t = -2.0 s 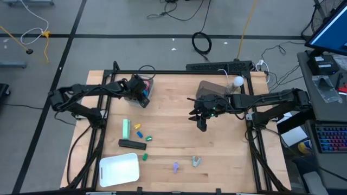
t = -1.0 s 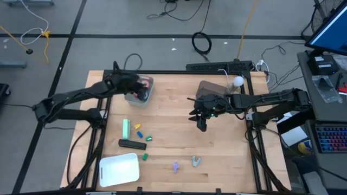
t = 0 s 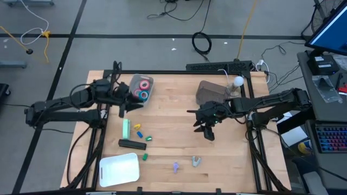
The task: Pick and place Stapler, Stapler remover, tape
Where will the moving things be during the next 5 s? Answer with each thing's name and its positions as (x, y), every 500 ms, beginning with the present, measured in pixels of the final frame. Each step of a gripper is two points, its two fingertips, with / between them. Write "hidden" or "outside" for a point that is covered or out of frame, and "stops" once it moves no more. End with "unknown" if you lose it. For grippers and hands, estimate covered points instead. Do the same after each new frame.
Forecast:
light blue staple remover: (196, 161) (196, 161) (196, 161) (196, 161) (196, 161) (196, 161) (196, 161) (195, 161) (195, 160) (194, 157) (192, 153)
robot's left gripper: (144, 102)/(143, 106) (144, 110)/(143, 115) (144, 112)/(143, 117) (141, 114)/(140, 119) stops
robot's right gripper: (195, 131)/(194, 127) (199, 140)/(198, 136) (204, 150)/(202, 145) (204, 157)/(201, 152) (203, 164)/(200, 160) (202, 162)/(199, 158) (200, 162)/(198, 158) (199, 161)/(197, 158) (199, 160)/(198, 158) (198, 158)/(198, 158) (197, 156)/(197, 156)

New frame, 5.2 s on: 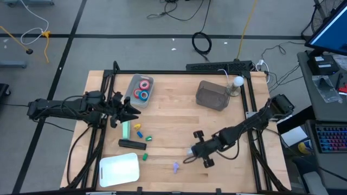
light blue staple remover: (190, 152) (177, 138) (169, 127) (165, 117) (164, 108) stops
robot's left gripper: (141, 113)/(138, 117) (141, 112)/(139, 116) (150, 117)/(148, 122) (156, 115)/(154, 120) (158, 110)/(158, 115) (162, 107)/(163, 112) (162, 109)/(163, 114) (161, 105)/(163, 110) (162, 104)/(163, 109) (162, 104)/(163, 108) (163, 107)/(163, 107)
robot's right gripper: (194, 152)/(194, 152) (181, 138)/(181, 138) (172, 129)/(172, 129) (169, 113)/(169, 113) (168, 106)/(168, 106) stops

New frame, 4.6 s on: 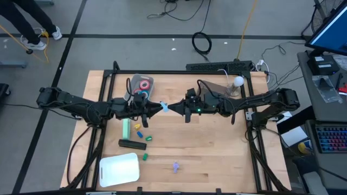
robot's left gripper: (163, 105)/(163, 108) (163, 107)/(163, 107) (163, 107)/(163, 107) (163, 108)/(163, 108) (156, 109)/(156, 109) (140, 133)/(140, 133) (117, 148)/(117, 148) (102, 163)/(102, 163) (109, 167)/(109, 167) stops

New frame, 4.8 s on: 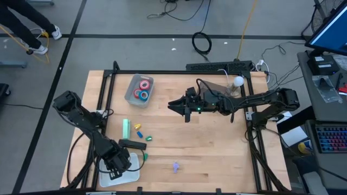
robot's left gripper: (109, 167)/(109, 167) (109, 166)/(110, 168) (110, 164)/(112, 167) (133, 133)/(133, 135) (137, 118)/(137, 122) (138, 118)/(138, 122) (138, 120)/(138, 124) (138, 121)/(138, 124) (139, 125)/(139, 128) stops
robot's right gripper: (168, 106)/(169, 104) (168, 106)/(169, 104) (171, 120)/(170, 117) (182, 150)/(181, 147) (184, 164)/(184, 161) (180, 168)/(181, 166) (179, 169)/(180, 166) (178, 167)/(179, 164) stops

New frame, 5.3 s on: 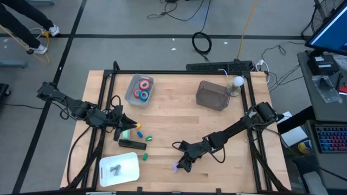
purple staple remover: (176, 167) (175, 167) (175, 167) (174, 167) (173, 167) (166, 155) (162, 132) (162, 125) (162, 123) stops
robot's left gripper: (137, 124)/(137, 126) (137, 123)/(137, 126) (137, 123)/(137, 126) (137, 123)/(137, 126) (137, 123)/(137, 126) (138, 127)/(138, 130) (149, 133)/(148, 137) (158, 124)/(158, 127) (158, 121)/(159, 124) (162, 124)/(162, 126) (162, 123)/(162, 126)
robot's right gripper: (177, 167)/(179, 163) (176, 168)/(178, 164) (175, 170)/(177, 166) (175, 168)/(176, 166) (175, 166)/(175, 165) (169, 156)/(169, 156) (164, 132)/(164, 132) (165, 126)/(165, 126) (165, 123)/(165, 123) stops

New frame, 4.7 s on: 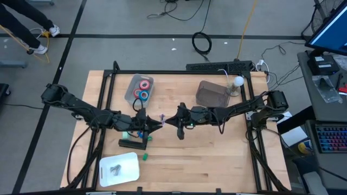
purple staple remover: (163, 120) (163, 120) (163, 121) (164, 122) (163, 121) (163, 122) (160, 131) (157, 139) hidden hidden hidden
robot's left gripper: (162, 124)/(162, 126) (161, 124)/(162, 127) (161, 121)/(162, 124) (162, 122)/(163, 125) (163, 121)/(164, 123) (164, 121)/(164, 122) (163, 123)/(163, 123) (160, 135)/(160, 135) (145, 148)/(145, 148) (133, 160)/(133, 160) (130, 165)/(130, 165)
robot's right gripper: (166, 122)/(166, 122) (166, 123)/(166, 123) (166, 123)/(166, 123) (166, 123)/(166, 123) (166, 123)/(166, 123) (166, 123)/(166, 123) (166, 127)/(167, 125) (172, 136)/(172, 131) (175, 131)/(175, 127) (183, 114)/(184, 110) (201, 112)/(202, 108)

